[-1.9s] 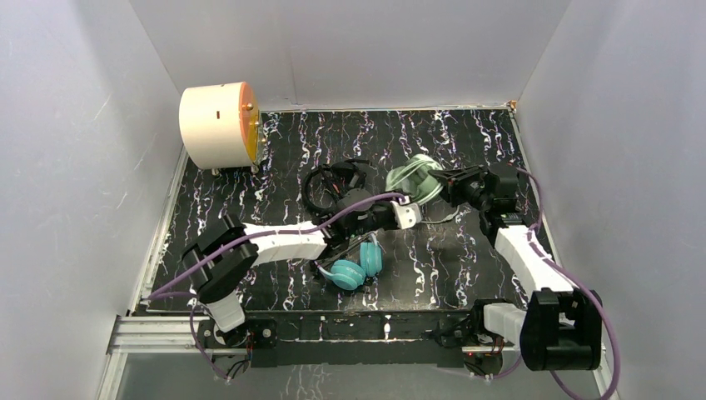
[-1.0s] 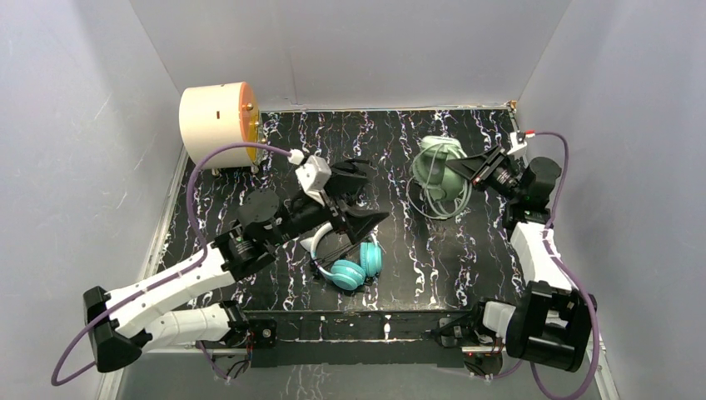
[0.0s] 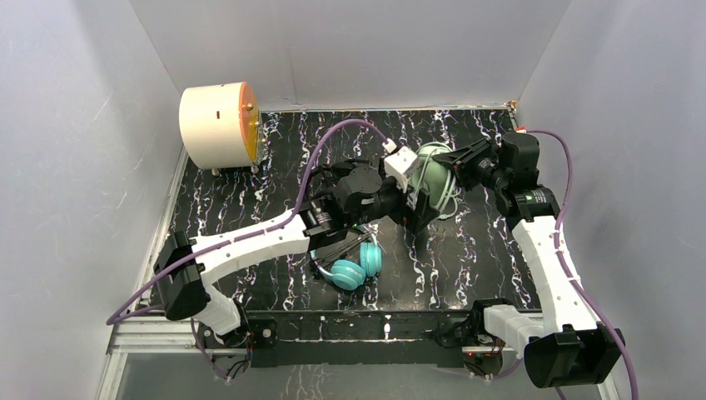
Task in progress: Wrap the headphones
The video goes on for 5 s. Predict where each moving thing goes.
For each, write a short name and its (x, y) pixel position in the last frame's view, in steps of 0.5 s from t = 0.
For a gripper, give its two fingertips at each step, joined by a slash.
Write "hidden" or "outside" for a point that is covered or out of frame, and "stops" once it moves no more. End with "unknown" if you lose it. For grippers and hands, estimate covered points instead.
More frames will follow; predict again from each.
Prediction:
mint green wired headphones: (432, 178) (433, 174) (431, 172) (422, 169) (396, 157) (365, 132) (371, 114) (378, 88) (385, 63) (390, 60) (394, 63)
robot's left gripper: (414, 191)/(439, 212) (422, 195)/(445, 220) (424, 195)/(434, 203) (424, 202)/(425, 203) (382, 159)/(383, 159) (356, 136)/(357, 136) (360, 115)/(360, 115) (362, 87)/(361, 87) (354, 65)/(353, 65) (340, 55)/(338, 56) (381, 41)/(382, 42)
robot's right gripper: (435, 157)/(436, 162) (432, 156)/(435, 160) (427, 159)/(430, 163) (423, 161)/(433, 171) (460, 139)/(498, 141) (420, 168)/(448, 158) (408, 184)/(428, 166) (408, 177)/(425, 165) (409, 173)/(424, 165) (409, 166)/(411, 166) (375, 189)/(375, 189)

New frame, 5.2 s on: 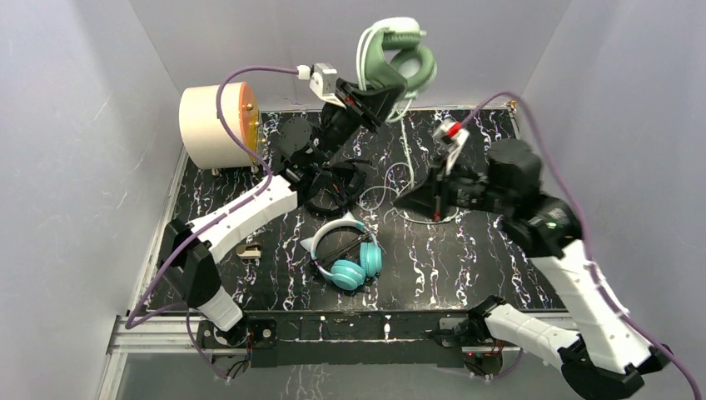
mint green wired headphones: (396, 64) (385, 120) (374, 168) (394, 158) (403, 174) (406, 183) (408, 183) (408, 149) (399, 86) (396, 57) (399, 40)
robot's left gripper: (402, 84)/(403, 85) (378, 145)/(379, 145) (365, 179)/(365, 179) (392, 146)/(392, 146) (396, 170)/(395, 170) (384, 204)/(383, 204) (372, 190)/(371, 191) (365, 156)/(364, 157) (362, 105)/(361, 106) (360, 82)/(359, 83) (362, 68)/(361, 69)
robot's right gripper: (394, 200)/(394, 200) (433, 178)/(433, 178) (453, 174)/(453, 174) (458, 170)/(458, 170) (468, 154)/(468, 154) (423, 144)/(423, 144) (395, 124)/(401, 114) (399, 125)/(411, 108) (390, 135)/(395, 124) (385, 144)/(389, 130) (357, 166)/(361, 152)

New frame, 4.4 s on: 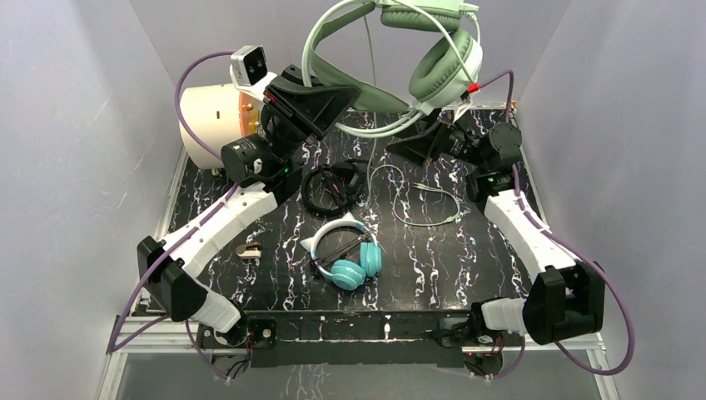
mint green wired headphones: (396, 59) (399, 41) (397, 34) (356, 26) (314, 49) (310, 104) (304, 124) (337, 165) (369, 206) (375, 186) (392, 115)
robot's left gripper: (360, 84)/(359, 86) (364, 69)/(362, 71) (368, 63)/(367, 64) (362, 54)/(362, 56) (320, 44)/(322, 46) (310, 133)/(311, 134) (308, 134)/(310, 135) (346, 181)/(347, 182) (358, 227)/(358, 228) (359, 187)/(358, 188) (371, 125)/(370, 127)
robot's right gripper: (387, 143)/(392, 130) (361, 162)/(364, 146) (348, 184)/(351, 174) (377, 193)/(377, 193) (412, 213)/(412, 213) (479, 167)/(479, 167) (456, 201)/(456, 201) (471, 123)/(471, 123) (433, 100)/(433, 100) (368, 150)/(368, 150) (363, 173)/(364, 172)

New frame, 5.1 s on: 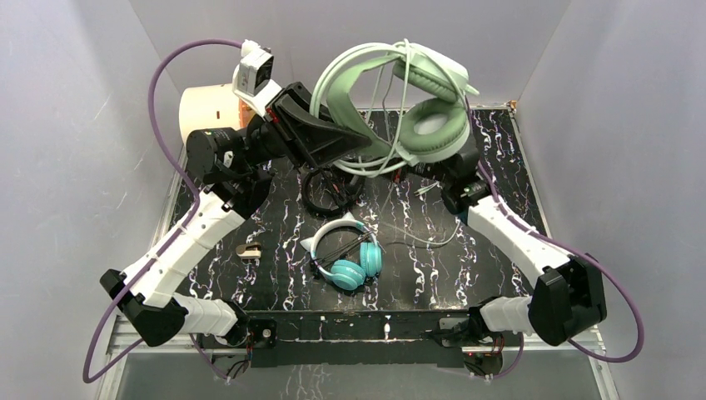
mint green wired headphones: (395, 106) (362, 53) (348, 106) (371, 163) (388, 185) (399, 178) (391, 81) (383, 101) (370, 115) (353, 101) (344, 85)
robot's left gripper: (372, 135)/(371, 136) (360, 70)/(361, 71) (345, 119)/(347, 120) (376, 195)/(376, 196) (358, 220)/(357, 220) (370, 188)/(369, 190) (386, 88)/(387, 90) (349, 122)/(350, 123) (346, 139)/(347, 139) (331, 108)/(332, 108) (348, 81)/(348, 81)
robot's right gripper: (361, 164)/(362, 163) (367, 194)/(367, 194) (423, 193)/(423, 193) (441, 123)/(442, 122) (403, 124)/(407, 119) (362, 160)/(362, 159) (377, 189)/(377, 189) (418, 171)/(418, 171) (400, 187)/(400, 187) (383, 198)/(383, 198) (367, 208)/(368, 208)

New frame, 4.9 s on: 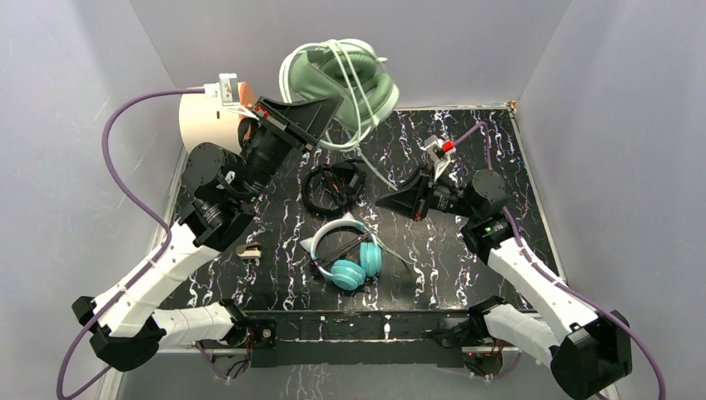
mint green wired headphones: (341, 91) (352, 71) (349, 58) (320, 59) (320, 138) (341, 209) (367, 226) (390, 187) (407, 161) (404, 129) (399, 115)
robot's left gripper: (341, 95)/(341, 95) (346, 75)/(346, 76) (340, 62)/(340, 63) (332, 54)/(333, 55) (322, 157)/(324, 158) (340, 230)/(340, 231) (348, 239)/(347, 240) (381, 195)/(380, 196) (400, 170)/(399, 170) (385, 151)/(384, 153) (382, 137)/(382, 138)
robot's right gripper: (375, 199)/(375, 199) (361, 212)/(361, 211) (343, 223)/(343, 222) (378, 239)/(378, 239) (455, 185)/(455, 185) (426, 159)/(426, 159) (379, 159)/(379, 159) (375, 170)/(375, 167) (379, 165)/(381, 160) (373, 171)/(374, 164) (355, 182)/(356, 181)

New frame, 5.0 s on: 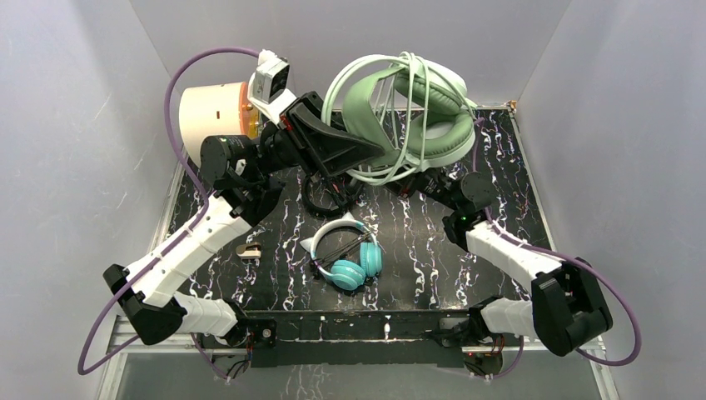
mint green wired headphones: (402, 117) (366, 95) (372, 128) (381, 160) (376, 204) (379, 214) (383, 221) (382, 224) (376, 213) (374, 197) (384, 193)
robot's left gripper: (385, 144)/(384, 146) (370, 124)/(370, 125) (376, 141)/(377, 142) (380, 169)/(381, 169) (379, 209)/(380, 209) (379, 213)/(379, 213) (382, 211)/(382, 210) (375, 213)/(375, 212) (362, 195)/(362, 194) (367, 182)/(367, 182) (380, 178)/(380, 177)
robot's right gripper: (367, 170)/(367, 168) (366, 213)/(366, 213) (367, 241)/(367, 241) (383, 224)/(383, 224) (388, 227)/(388, 227) (390, 227)/(390, 227) (393, 217)/(399, 214) (396, 214)/(407, 209) (402, 188)/(421, 181) (375, 206)/(379, 195) (360, 210)/(365, 202)

